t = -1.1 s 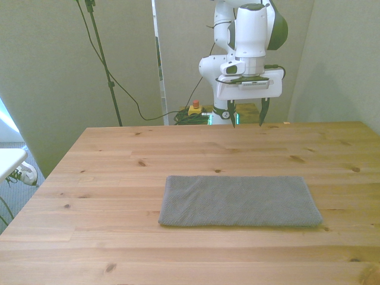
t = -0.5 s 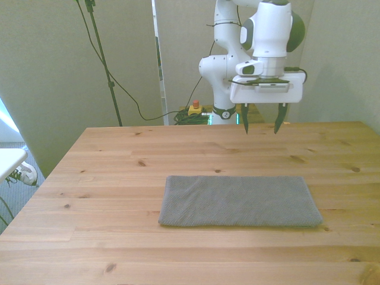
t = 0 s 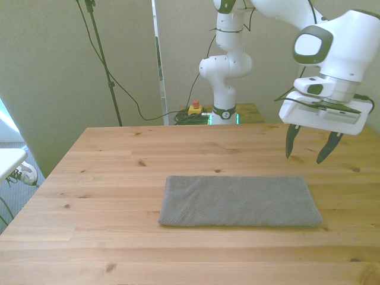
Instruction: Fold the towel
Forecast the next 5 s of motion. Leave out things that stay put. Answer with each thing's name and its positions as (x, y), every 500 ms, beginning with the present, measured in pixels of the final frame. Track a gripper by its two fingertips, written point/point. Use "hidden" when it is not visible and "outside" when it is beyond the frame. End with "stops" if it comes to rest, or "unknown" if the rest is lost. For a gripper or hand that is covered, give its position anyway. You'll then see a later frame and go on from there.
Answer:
gray towel: (239, 201) (239, 201) (239, 201) (239, 201) (239, 201) (239, 201) (239, 201) (239, 201) (237, 200) (216, 195) (194, 191)
gripper: (288, 154)/(317, 159) (303, 168)/(327, 181) (305, 175)/(326, 191) (299, 180)/(317, 197) (286, 181)/(302, 199) (281, 184)/(297, 201) (292, 192)/(303, 202) (298, 196)/(299, 197) (289, 182)/(289, 182) (240, 155)/(240, 155) (188, 159)/(188, 159)

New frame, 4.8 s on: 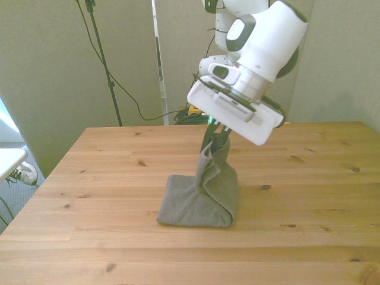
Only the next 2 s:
gray towel: (202, 190) (182, 192) (182, 195) stops
gripper: (207, 154)/(207, 154) (168, 166)/(168, 166) (164, 179)/(164, 179) (157, 176)/(166, 180) (197, 137)/(218, 140)

